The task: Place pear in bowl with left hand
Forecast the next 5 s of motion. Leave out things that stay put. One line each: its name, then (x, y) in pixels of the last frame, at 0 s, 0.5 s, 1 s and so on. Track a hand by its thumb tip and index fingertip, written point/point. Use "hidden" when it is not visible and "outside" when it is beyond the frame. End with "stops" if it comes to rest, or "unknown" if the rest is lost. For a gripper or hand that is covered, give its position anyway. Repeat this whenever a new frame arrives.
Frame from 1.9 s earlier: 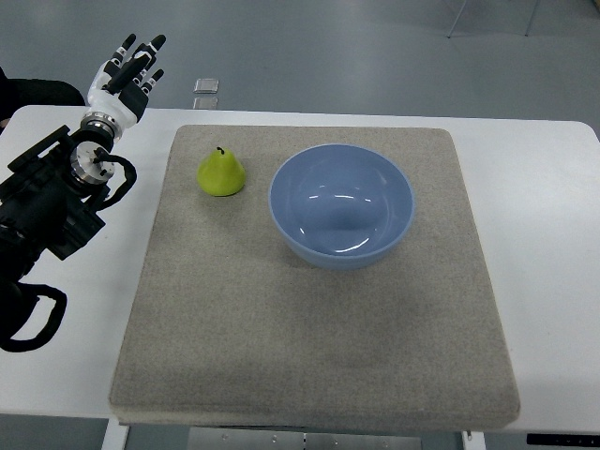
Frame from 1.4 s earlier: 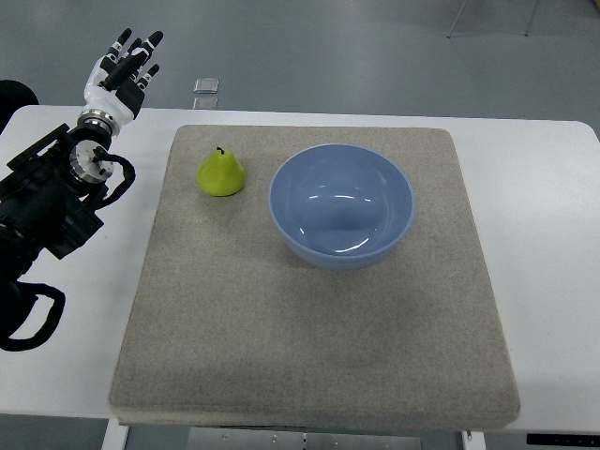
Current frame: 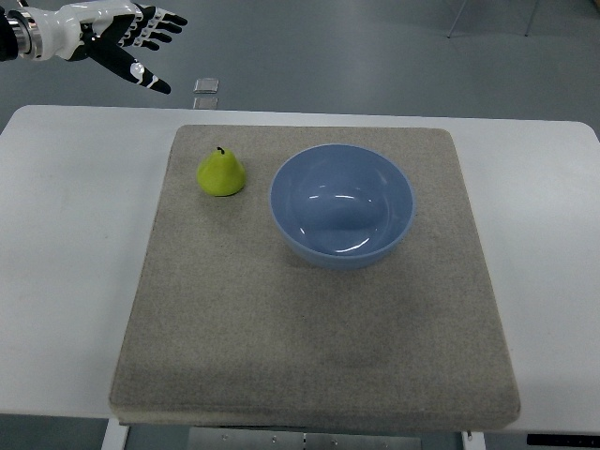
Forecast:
green pear: (221, 173) (221, 173) (221, 173) (221, 173) (221, 173) (221, 174) (221, 174) (223, 177) (220, 177) (223, 169) (246, 144)
black and white robot hand: (168, 90)/(185, 22) (167, 126)/(214, 66) (189, 150)/(242, 100) (211, 172)/(266, 127) (209, 181)/(262, 137) (207, 186)/(257, 143) (208, 198)/(258, 155) (208, 206)/(255, 168) (212, 201)/(248, 174) (218, 193)/(248, 166) (242, 171)/(273, 141)

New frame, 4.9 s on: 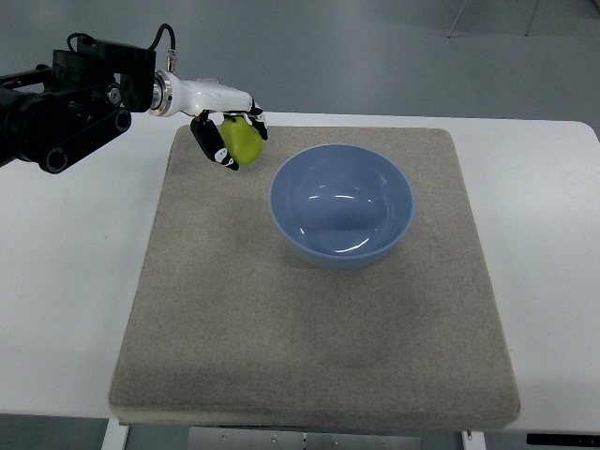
green pear: (239, 142) (277, 155) (316, 169) (354, 183) (350, 200) (341, 206) (337, 207) stops
black and white robot hand: (235, 168)/(265, 138) (272, 182)/(305, 153) (308, 197)/(345, 167) (345, 212)/(384, 182) (340, 227)/(379, 199) (339, 229)/(388, 193) (346, 214)/(400, 172) (317, 161)/(361, 110) (281, 105)/(307, 48) (249, 63)/(239, 7) (234, 49)/(204, 2)

